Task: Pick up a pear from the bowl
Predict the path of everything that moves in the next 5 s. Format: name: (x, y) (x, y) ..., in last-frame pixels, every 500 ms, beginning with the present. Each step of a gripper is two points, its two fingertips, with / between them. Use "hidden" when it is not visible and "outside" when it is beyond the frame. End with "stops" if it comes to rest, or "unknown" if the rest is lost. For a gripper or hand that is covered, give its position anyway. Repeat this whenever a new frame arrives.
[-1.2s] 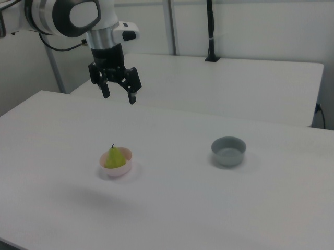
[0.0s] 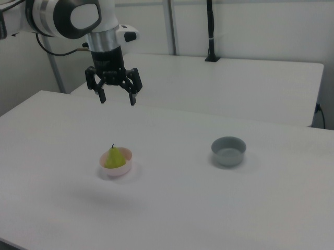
green pear: (115, 159) (115, 159) (115, 159) (115, 159) (115, 159) (115, 159) (114, 154) (113, 144) (126, 131) (142, 120) (170, 141)
gripper: (133, 104)/(106, 102) (131, 113)/(104, 112) (126, 132)/(101, 131) (126, 145)/(103, 144) (125, 154)/(101, 153) (122, 159)/(107, 159) (121, 159)/(108, 158) (121, 144)/(107, 143) (121, 120)/(106, 120) (149, 117)/(133, 117) (183, 132)/(166, 132)

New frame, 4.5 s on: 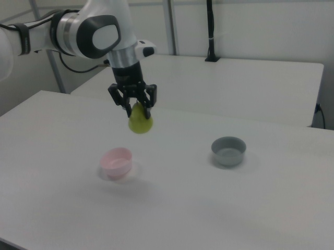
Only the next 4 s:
green pear: (140, 119) (169, 140) (185, 156) (186, 167) (187, 179) stops
gripper: (147, 117)/(131, 116) (181, 130)/(164, 130) (195, 159)/(179, 159) (195, 175)/(179, 174) (198, 175)/(174, 172) (195, 158)/(169, 153) (167, 131)/(142, 123) (140, 113)/(117, 104) (132, 98)/(109, 92)

